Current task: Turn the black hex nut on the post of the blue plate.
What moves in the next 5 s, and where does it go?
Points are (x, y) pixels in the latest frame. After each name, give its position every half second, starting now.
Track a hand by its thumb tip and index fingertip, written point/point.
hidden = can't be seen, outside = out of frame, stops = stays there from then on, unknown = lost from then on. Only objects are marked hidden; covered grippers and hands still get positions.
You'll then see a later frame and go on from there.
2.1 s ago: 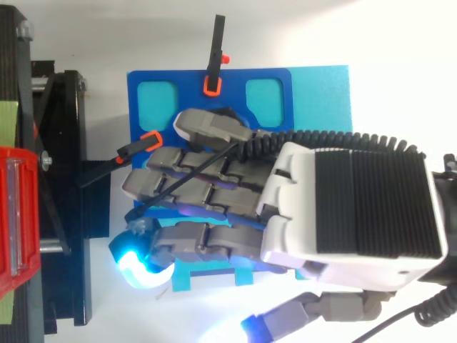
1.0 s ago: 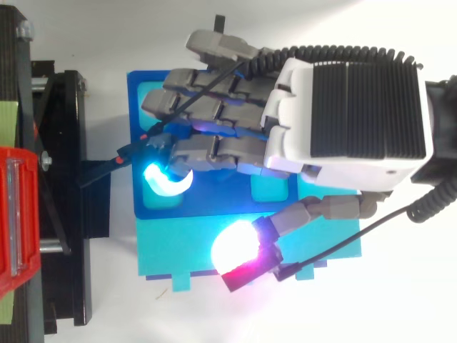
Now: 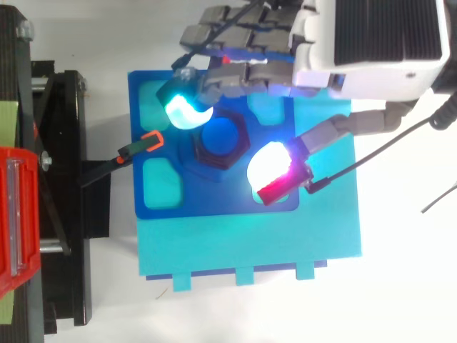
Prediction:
five-fingered robot hand: (266, 171)/(190, 116) (277, 154)/(208, 97) (260, 188)/(180, 127) (244, 235)/(164, 172) (248, 266)/(176, 204) (262, 222)/(191, 176) (270, 196)/(190, 159) (277, 176)/(190, 141) (278, 172)/(192, 126) (279, 167)/(195, 110) (268, 192)/(187, 134)

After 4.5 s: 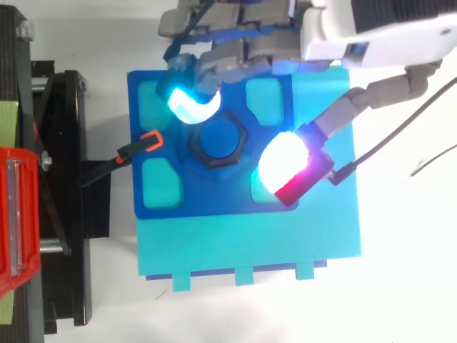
five-fingered robot hand: (279, 167)/(195, 110) (268, 192)/(187, 134) (257, 217)/(180, 157) (246, 242)/(172, 181) (261, 215)/(187, 159) (275, 185)/(191, 142) (290, 149)/(211, 101) (274, 175)/(193, 121) (244, 238)/(160, 174) (234, 266)/(157, 200) (242, 249)/(170, 187)

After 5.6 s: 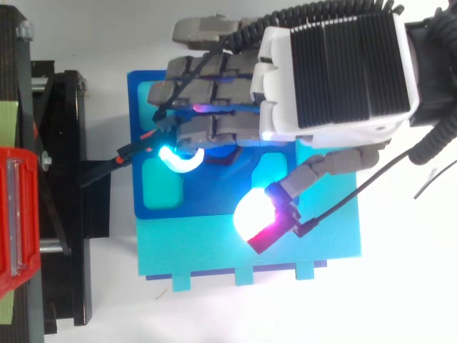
five-fingered robot hand: (252, 218)/(181, 159) (262, 194)/(186, 139) (274, 171)/(191, 116) (263, 199)/(182, 143) (246, 242)/(167, 182) (238, 259)/(162, 197) (246, 238)/(173, 178) (253, 217)/(184, 159) (262, 193)/(188, 138) (275, 167)/(194, 118) (264, 189)/(180, 140)

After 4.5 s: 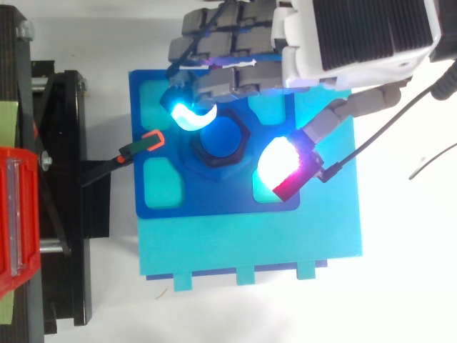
five-fingered robot hand: (275, 167)/(194, 118) (264, 189)/(180, 140) (251, 208)/(164, 162) (243, 202)/(162, 167) (243, 196)/(167, 166) (246, 190)/(173, 162) (244, 183)/(175, 160) (243, 182)/(175, 160) (242, 199)/(165, 164) (296, 211)/(203, 161) outside

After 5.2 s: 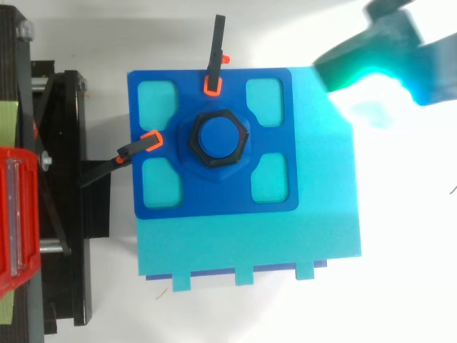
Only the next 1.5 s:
five-fingered robot hand: outside (371, 139)/(371, 139) (377, 144)/(377, 144) (382, 149)/(382, 149)

